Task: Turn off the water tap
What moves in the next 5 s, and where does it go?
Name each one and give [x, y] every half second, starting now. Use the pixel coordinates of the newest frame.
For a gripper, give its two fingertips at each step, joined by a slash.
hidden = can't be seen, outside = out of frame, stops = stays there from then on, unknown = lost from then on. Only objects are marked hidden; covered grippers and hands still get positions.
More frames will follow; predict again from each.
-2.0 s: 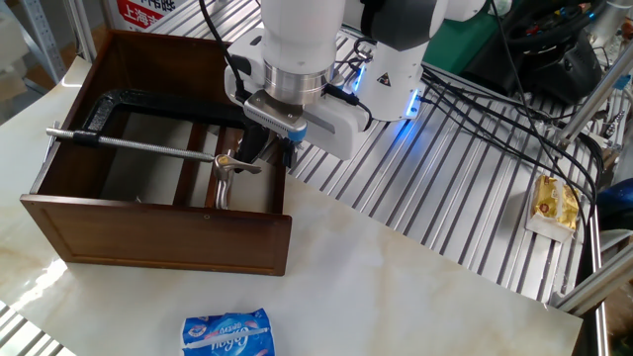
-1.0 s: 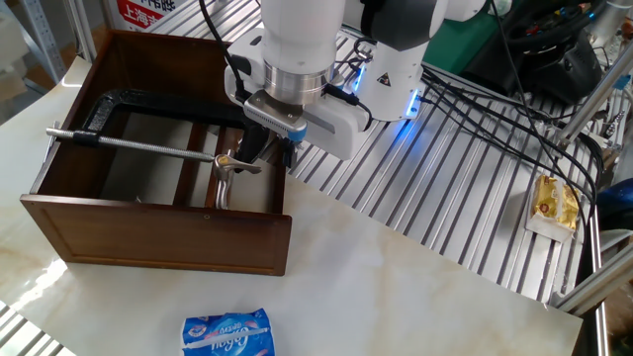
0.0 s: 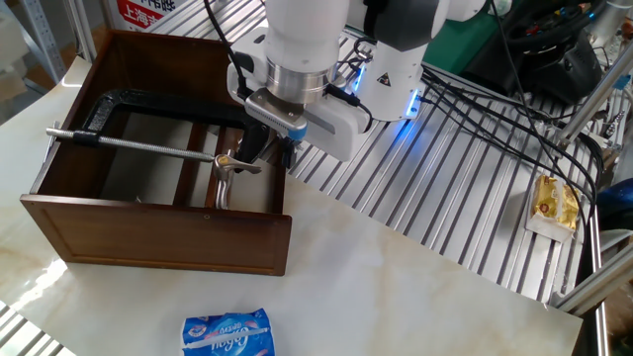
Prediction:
gripper: [287, 164]/[287, 164] [287, 164]/[287, 164] [287, 164]/[287, 164] [287, 164]/[287, 164] [287, 164]/[287, 164] [287, 164]/[287, 164] [288, 163]/[288, 163] [290, 161]/[290, 161] [274, 162]/[274, 162] [264, 166]/[264, 166] [260, 169]/[260, 169]

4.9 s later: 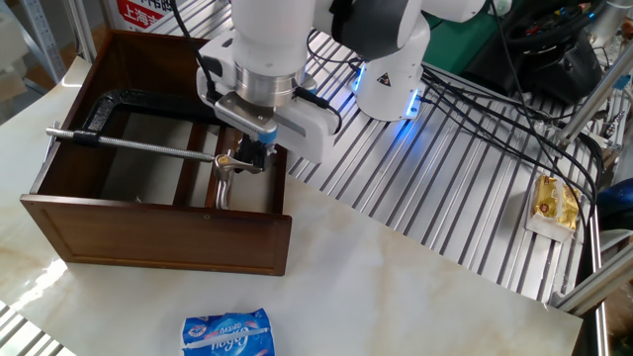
silver metal tap handle: [235, 165] [235, 166] [234, 166] [233, 167] [232, 168] [231, 168] [228, 170] stops
gripper: [261, 167]/[261, 167] [262, 173]/[262, 173] [260, 173]/[260, 173] [259, 174]/[259, 174] [255, 176]/[255, 176] [253, 180]/[253, 180] [250, 182]/[250, 182] [254, 187]/[254, 187] [254, 189]/[254, 189] [253, 190]/[253, 190] [245, 190]/[245, 190]

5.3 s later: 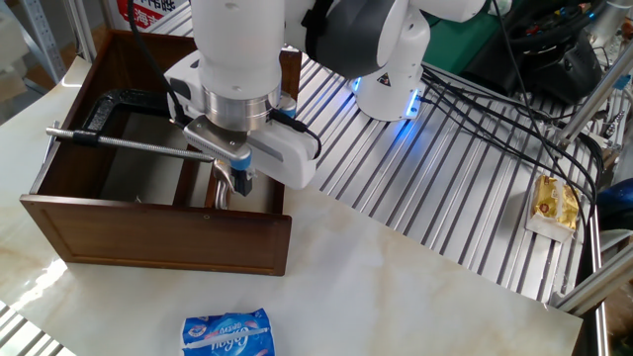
gripper: [243, 191]/[243, 191] [238, 191]/[238, 191] [237, 191]/[237, 191] [233, 191]/[233, 191] [231, 191]/[231, 191] [228, 191]/[228, 191] [225, 191]/[225, 191] [223, 191]/[223, 191] [238, 190]/[238, 190] [261, 170]/[261, 170] [278, 143]/[278, 143]

